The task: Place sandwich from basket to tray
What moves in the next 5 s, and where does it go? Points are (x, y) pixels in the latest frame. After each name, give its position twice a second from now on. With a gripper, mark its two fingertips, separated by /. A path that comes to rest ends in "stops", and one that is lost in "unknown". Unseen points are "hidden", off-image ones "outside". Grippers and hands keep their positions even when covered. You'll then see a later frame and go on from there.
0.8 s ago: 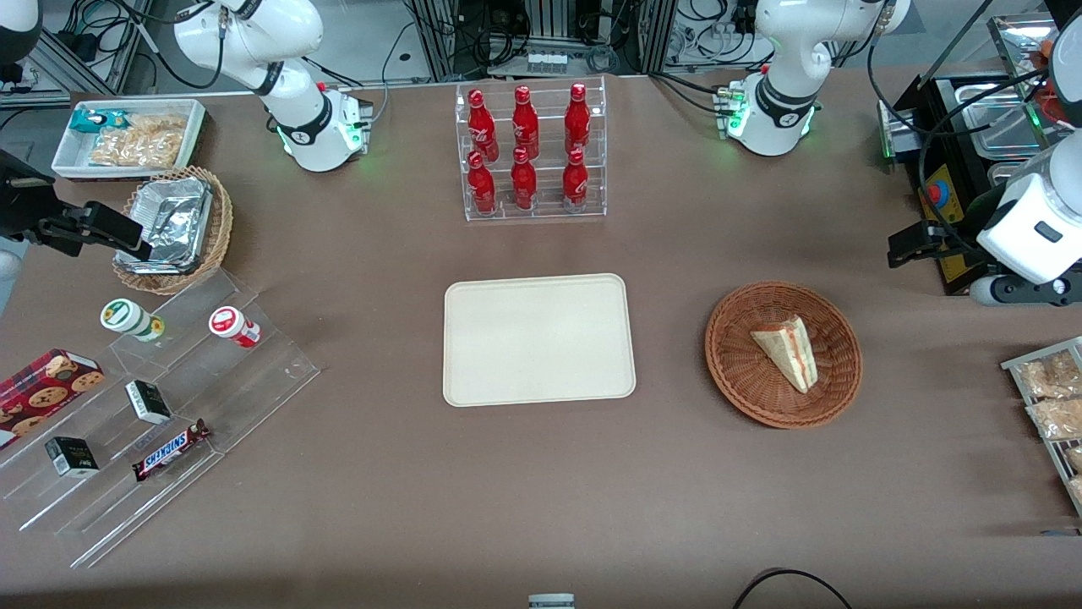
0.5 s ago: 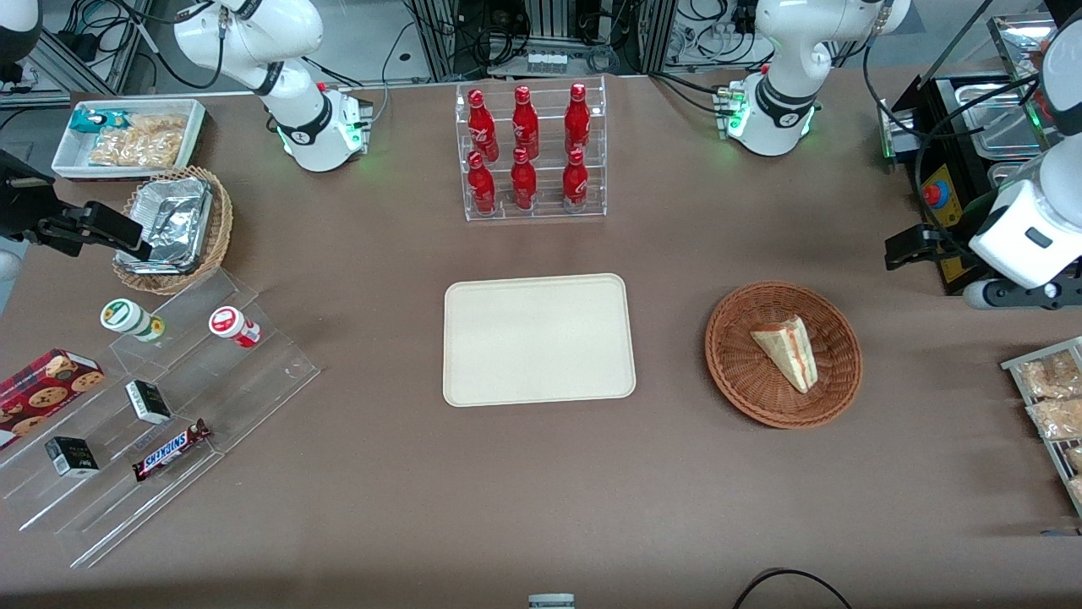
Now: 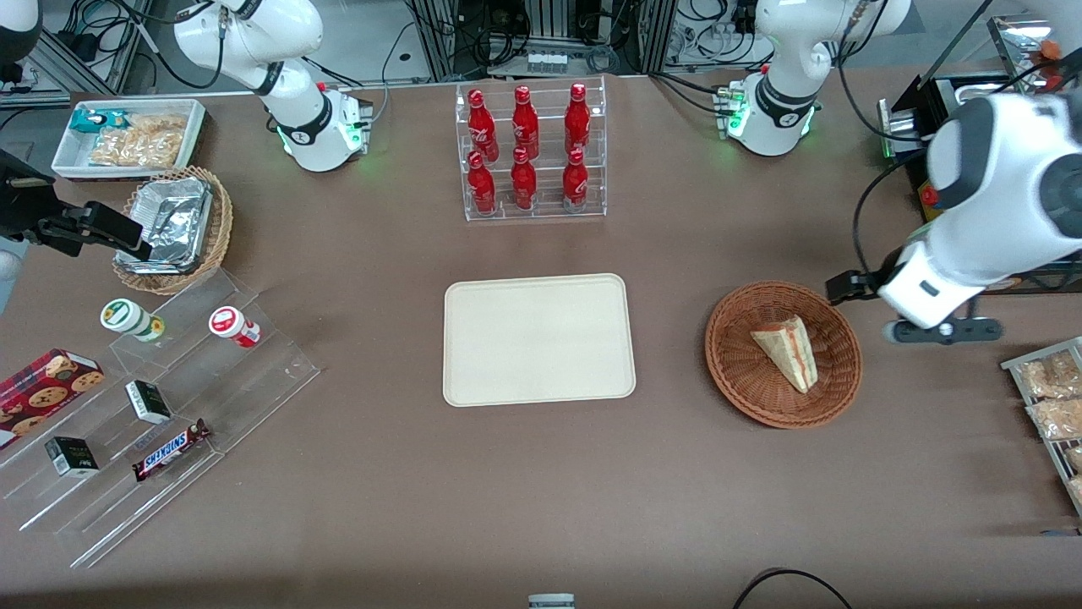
triangular sandwich: (786, 352) (786, 352) (786, 352) (786, 352) (774, 350) (736, 342) (673, 335) (605, 333) (562, 335) (545, 340) (544, 342)
gripper: (832, 301)/(890, 299) (787, 325)/(833, 314) (781, 342)/(816, 317) (774, 351)/(806, 327) (777, 345)/(787, 338) (747, 330)/(754, 328) (674, 317)/(681, 316) (601, 318)/(608, 317) (553, 318)/(559, 317) (545, 325)/(551, 325) (528, 332)/(555, 329)

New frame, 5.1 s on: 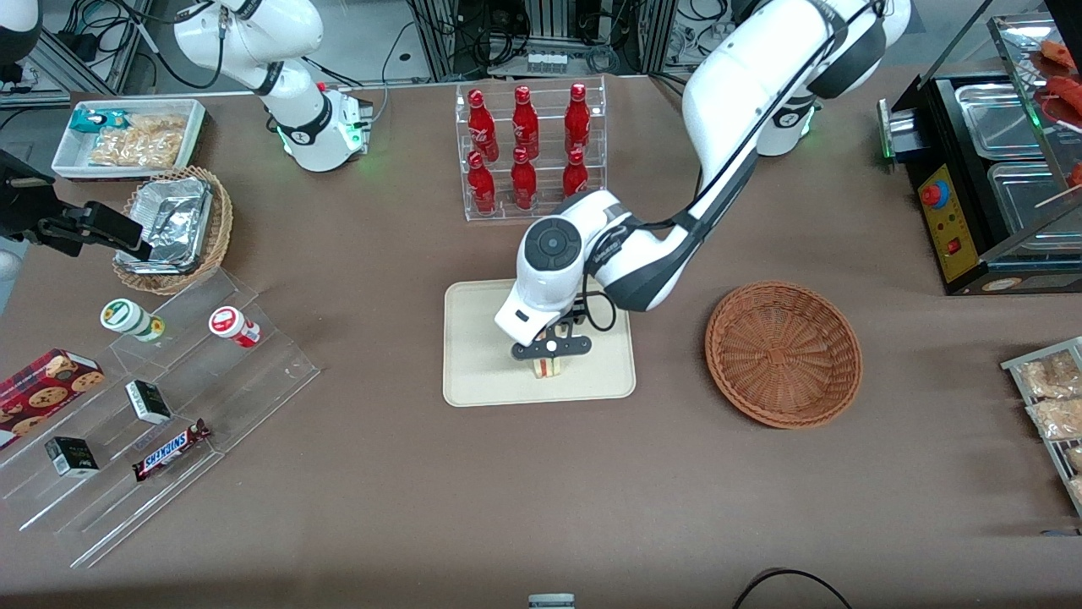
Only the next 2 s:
gripper: (523, 332)/(560, 328) (569, 323)/(620, 312) (660, 335)/(714, 322) (735, 318)/(792, 308) (808, 258)/(871, 256)

